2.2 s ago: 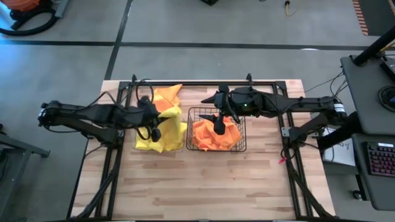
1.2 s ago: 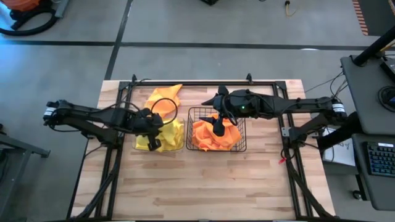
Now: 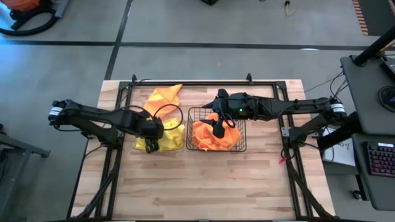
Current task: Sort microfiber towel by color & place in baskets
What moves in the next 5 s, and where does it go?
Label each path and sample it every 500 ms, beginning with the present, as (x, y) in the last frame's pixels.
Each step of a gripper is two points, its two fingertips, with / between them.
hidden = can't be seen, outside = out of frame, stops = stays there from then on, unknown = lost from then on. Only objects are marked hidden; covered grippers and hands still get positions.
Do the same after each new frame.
robot's left gripper: (154, 131)/(156, 137) (150, 119)/(153, 128) (148, 113)/(152, 120) (156, 114)/(160, 121) (164, 124)/(165, 128) (159, 132)/(159, 132) (156, 132)/(156, 132) (154, 138)/(154, 138) (155, 136)/(155, 136) (166, 134)/(166, 134) (168, 138)/(168, 138)
robot's right gripper: (200, 120)/(202, 108) (200, 120)/(202, 108) (200, 120)/(202, 108) (201, 122)/(203, 111) (202, 124)/(203, 113) (201, 124)/(203, 114) (194, 124)/(196, 113) (181, 128)/(183, 118) (184, 127)/(185, 117) (187, 127)/(188, 116) (188, 127)/(189, 118)

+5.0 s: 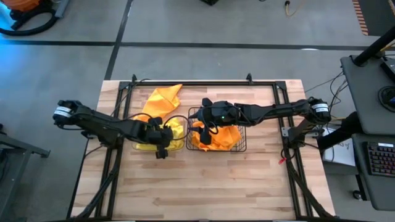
orange microfiber towel: (159, 104) (159, 104) (159, 104) (159, 104) (159, 104) (159, 104) (159, 104) (159, 101) (162, 90) (171, 97) (185, 107)
robot's left gripper: (168, 138)/(168, 138) (168, 122)/(168, 122) (166, 100)/(166, 100) (159, 99)/(159, 99) (162, 98)/(163, 99) (160, 94)/(164, 100) (160, 98)/(164, 103) (162, 97)/(162, 97) (158, 80)/(158, 80) (164, 83)/(164, 83) (179, 92)/(179, 92)
robot's right gripper: (188, 127)/(189, 118) (195, 126)/(196, 117) (200, 128)/(201, 118) (200, 127)/(201, 118) (200, 127)/(201, 118) (200, 128)/(201, 118) (200, 128)/(201, 118) (200, 128)/(201, 118) (199, 124)/(201, 115) (194, 116)/(196, 105) (185, 114)/(189, 99)

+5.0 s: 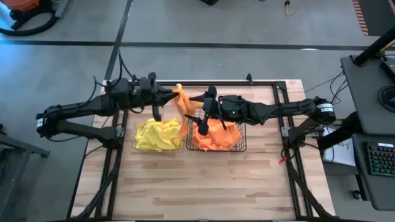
orange microfiber towel: (185, 107) (182, 113) (197, 118) (200, 121) (201, 123) (201, 126) stops
robot's left gripper: (179, 92)/(179, 92) (184, 99)/(184, 99) (180, 98)/(181, 104) (176, 98)/(177, 106) (178, 102)/(179, 110) (181, 117)/(181, 125) (178, 129)/(178, 136) (177, 131)/(177, 138) (172, 129)/(171, 136) (164, 128)/(163, 135) (158, 129)/(157, 136)
robot's right gripper: (185, 114)/(189, 99) (187, 108)/(187, 107) (199, 109)/(199, 109) (208, 116)/(208, 116) (204, 124)/(204, 124) (201, 128)/(201, 128) (202, 128)/(203, 124) (199, 126)/(202, 119) (199, 129)/(199, 126) (199, 126)/(200, 125) (208, 132)/(208, 130)

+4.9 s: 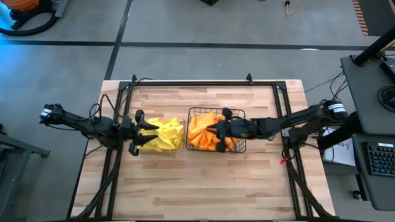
robot's left gripper: (159, 129)/(158, 136) (154, 127)/(153, 135) (151, 121)/(151, 128) (152, 122)/(152, 129) (154, 125)/(154, 132) (153, 126)/(153, 133) (151, 120)/(152, 126) (152, 117)/(154, 124) stops
robot's right gripper: (205, 129)/(206, 127) (223, 132)/(224, 131) (232, 128)/(232, 127) (233, 127)/(233, 126) (239, 128)/(239, 126) (252, 124)/(252, 123) (256, 124)/(256, 122) stops

